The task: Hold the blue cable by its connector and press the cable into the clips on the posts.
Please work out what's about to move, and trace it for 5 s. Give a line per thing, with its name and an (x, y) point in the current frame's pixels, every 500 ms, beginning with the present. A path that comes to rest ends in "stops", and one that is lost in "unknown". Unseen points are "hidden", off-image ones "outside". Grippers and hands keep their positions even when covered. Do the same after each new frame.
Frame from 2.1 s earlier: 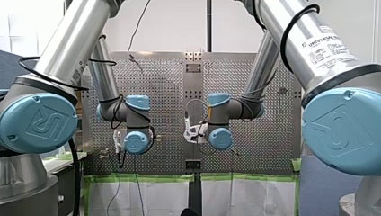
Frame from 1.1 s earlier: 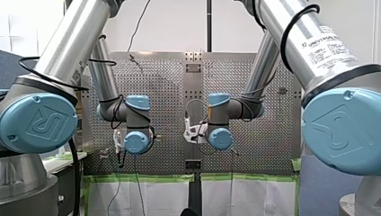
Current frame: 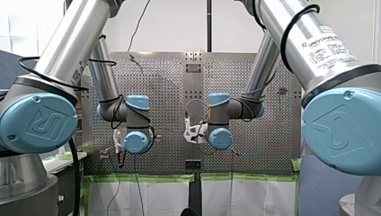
blue cable: (136, 167) (136, 167) (136, 167) (136, 167) (136, 167) (137, 168) (139, 172) (141, 174) (146, 168) (146, 157) (146, 146)
robot's left gripper: (150, 132) (150, 132) (150, 132) (150, 132) (150, 132) (150, 132) (157, 142) (156, 150) (161, 138) (158, 121) (155, 100)
robot's right gripper: (203, 128) (203, 128) (203, 128) (203, 128) (203, 128) (203, 128) (203, 154) (206, 156) (209, 143) (204, 117) (202, 93)

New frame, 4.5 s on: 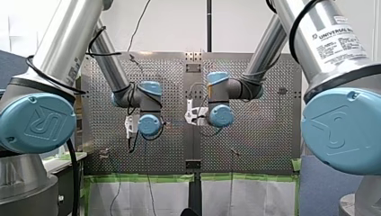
blue cable: (146, 157) (146, 146) (145, 137) (139, 134) (133, 130) (126, 128) (123, 125) (122, 123) (118, 124) (111, 125) (111, 126)
robot's left gripper: (158, 121) (155, 100) (146, 88) (138, 80) (133, 77) (125, 69) (120, 63) (119, 57) (116, 56) (118, 59) (116, 60)
robot's right gripper: (204, 117) (202, 93) (200, 80) (192, 81) (185, 77) (180, 78) (175, 73) (173, 63) (173, 64) (177, 65) (180, 65)

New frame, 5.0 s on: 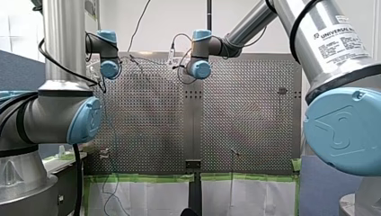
robot's left gripper: (116, 60) (116, 63) (114, 60) (116, 60) (116, 55) (117, 60) (118, 62) (115, 67) (118, 69) (117, 62) (122, 61)
robot's right gripper: (180, 65) (185, 67) (189, 65) stops

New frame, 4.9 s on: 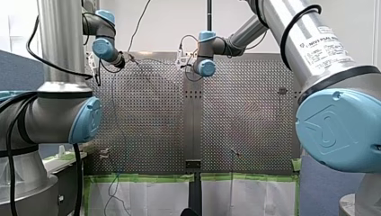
blue cable: (117, 125) (115, 125) (117, 125) (115, 125) (118, 125) (118, 125) (118, 125) (121, 127) (129, 129) (147, 130) (168, 131)
robot's left gripper: (121, 62) (124, 60) (125, 59) (126, 56) (126, 57) (126, 57) (126, 57) (130, 59) (140, 65) (153, 64) (162, 62)
robot's right gripper: (188, 64) (188, 68) (188, 68) (188, 69) (189, 69) (188, 70) stops

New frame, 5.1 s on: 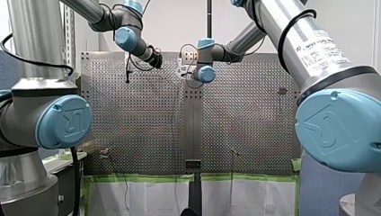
blue cable: (172, 131) (168, 132) (166, 132) (169, 132) (163, 132) (171, 132) stops
robot's left gripper: (160, 63) (151, 66) (149, 71) (149, 70) (152, 71) (153, 76) (157, 72) (161, 76) (161, 76) (166, 71) (168, 75)
robot's right gripper: (189, 73) (188, 71) (185, 59) stops

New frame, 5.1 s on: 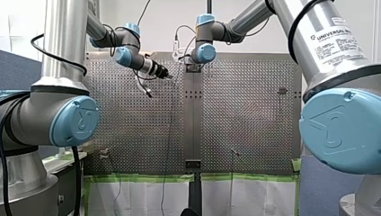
blue cable: (170, 132) (168, 132) (168, 132) (168, 132) (168, 132) (167, 132) (166, 132) (166, 132) (164, 132) (157, 132) (149, 128)
robot's left gripper: (168, 75) (171, 72) (175, 78) (177, 78) (178, 73) (180, 72) (181, 76) (180, 76) (175, 78) (166, 78) (159, 73)
robot's right gripper: (185, 59) (185, 59) (185, 59) (184, 59) (184, 59) (184, 60) (184, 60) (184, 60) (184, 60) (184, 62) (182, 68)

